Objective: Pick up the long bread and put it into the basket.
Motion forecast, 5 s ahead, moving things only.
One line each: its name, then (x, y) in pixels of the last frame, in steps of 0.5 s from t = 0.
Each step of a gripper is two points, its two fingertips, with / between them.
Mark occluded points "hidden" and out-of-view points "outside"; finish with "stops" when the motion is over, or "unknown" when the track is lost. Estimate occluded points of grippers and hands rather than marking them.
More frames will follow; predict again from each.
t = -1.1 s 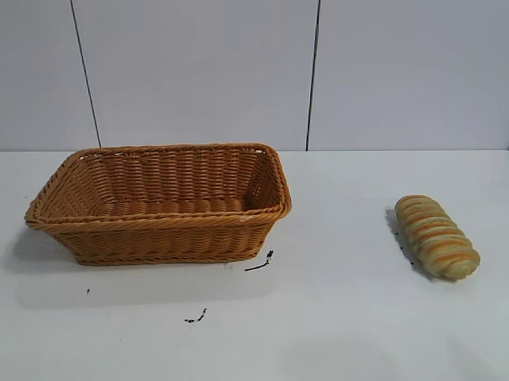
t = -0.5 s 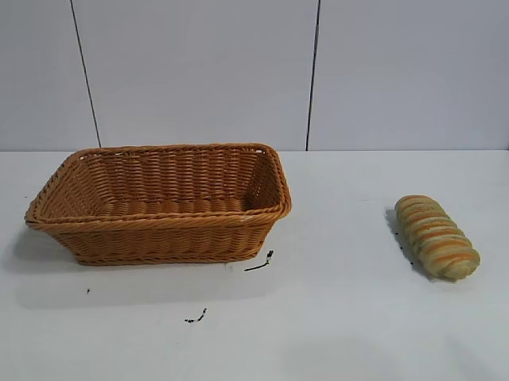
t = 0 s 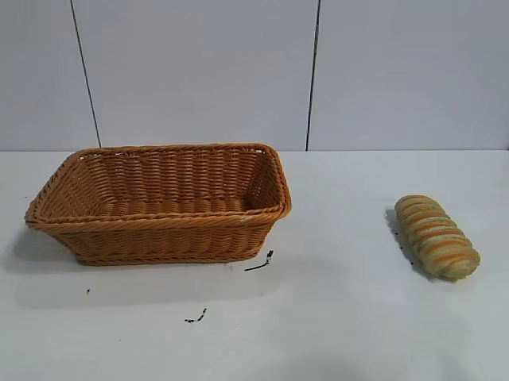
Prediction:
long striped bread: (437, 237) (437, 237) (437, 237) (437, 237) (437, 237) (437, 236) (424, 219) (356, 153) (288, 88) (239, 96) (199, 140)
black robot gripper: outside outside (429, 171)/(507, 168) (407, 228)/(479, 224) (399, 237)/(466, 232) (405, 239)/(462, 233) (406, 219)/(434, 214) (338, 155)/(365, 149) (271, 92)/(296, 84) (224, 103)/(248, 93) (187, 150)/(208, 137)

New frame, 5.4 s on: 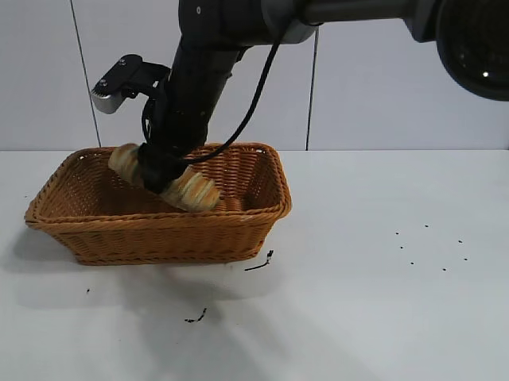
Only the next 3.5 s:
long striped bread: (165, 178) (153, 197) (146, 208) stops
black robot gripper: (154, 191)/(173, 176) (179, 137)/(227, 125) (224, 98)/(291, 88) (300, 80)/(371, 73) (376, 62)/(451, 58) (424, 50)/(502, 48) outside outside

